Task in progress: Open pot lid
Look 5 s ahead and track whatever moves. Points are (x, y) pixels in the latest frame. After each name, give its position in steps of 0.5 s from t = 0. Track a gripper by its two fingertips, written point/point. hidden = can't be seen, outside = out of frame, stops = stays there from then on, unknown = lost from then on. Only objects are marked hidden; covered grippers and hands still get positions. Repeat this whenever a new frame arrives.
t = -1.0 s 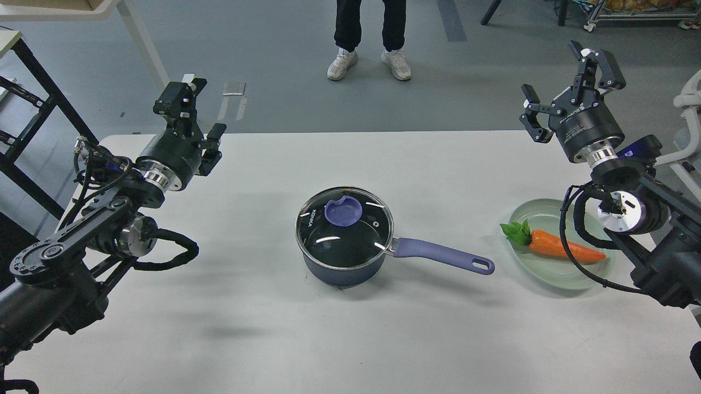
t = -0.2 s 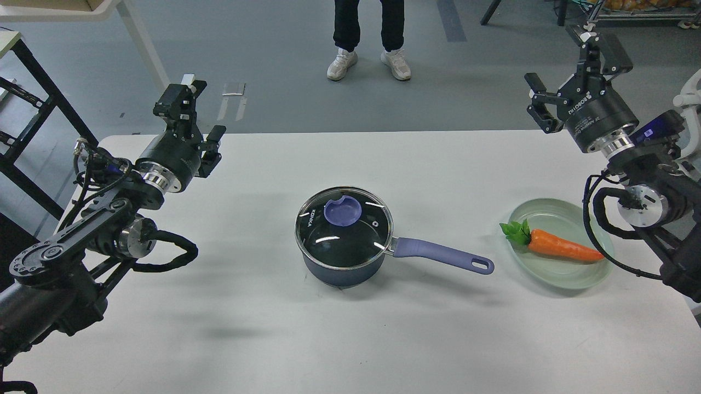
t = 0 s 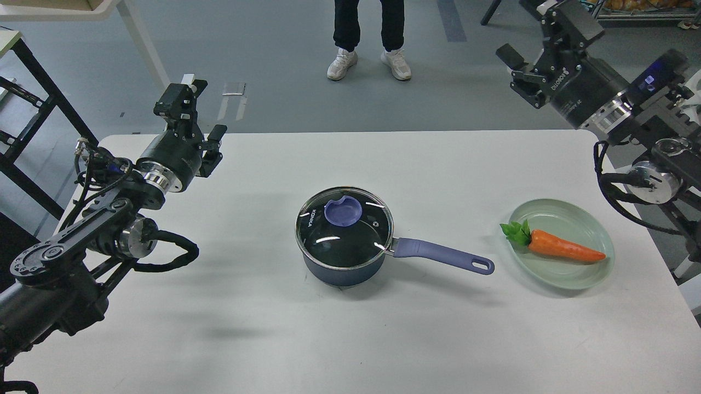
robot's left gripper: (201, 81)/(220, 122) (206, 70)/(227, 112) (210, 69)/(229, 111) (210, 55)/(229, 99) (208, 51)/(227, 96) (234, 48)/(240, 89) (367, 154)/(341, 121) (374, 221)/(359, 177) (361, 226)/(344, 187) (361, 228)/(348, 200) (361, 216)/(356, 207)
robot's right gripper: outside/(510, 46) (391, 198)/(412, 168) (428, 270)/(437, 223) (425, 277)/(436, 238) (426, 275)/(432, 253) stops

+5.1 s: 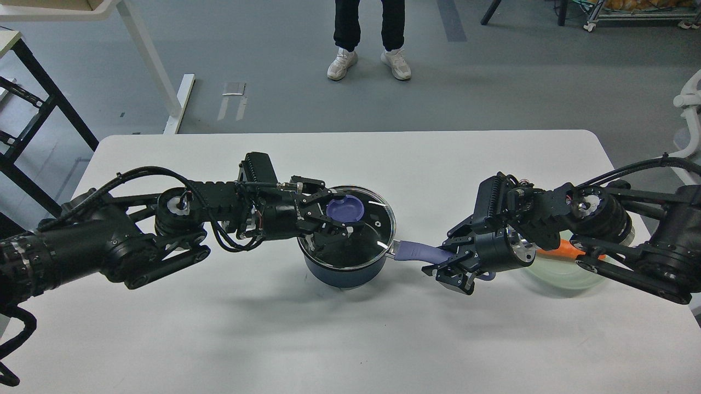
glass lid with purple knob: (347, 227) (287, 180) (206, 237) (197, 256) (193, 262) stops
robot's left gripper: (360, 216)/(356, 206) (304, 168)/(298, 159) (214, 225)/(208, 217) (207, 242)/(199, 233) (206, 257)/(181, 232) (207, 255)/(179, 229) (185, 128)/(170, 153) (136, 66)/(154, 109) (141, 67)/(159, 110) (152, 62)/(173, 104) (171, 102)/(196, 140)
robot's right gripper: (429, 274)/(433, 258) (429, 273)/(434, 258) (430, 273)/(434, 258) (431, 273)/(435, 258) (431, 273)/(436, 258) (431, 273)/(436, 258) (433, 276)/(440, 254) (432, 282)/(446, 243) (448, 208)/(471, 180) outside/(528, 11) (534, 59)/(501, 98)

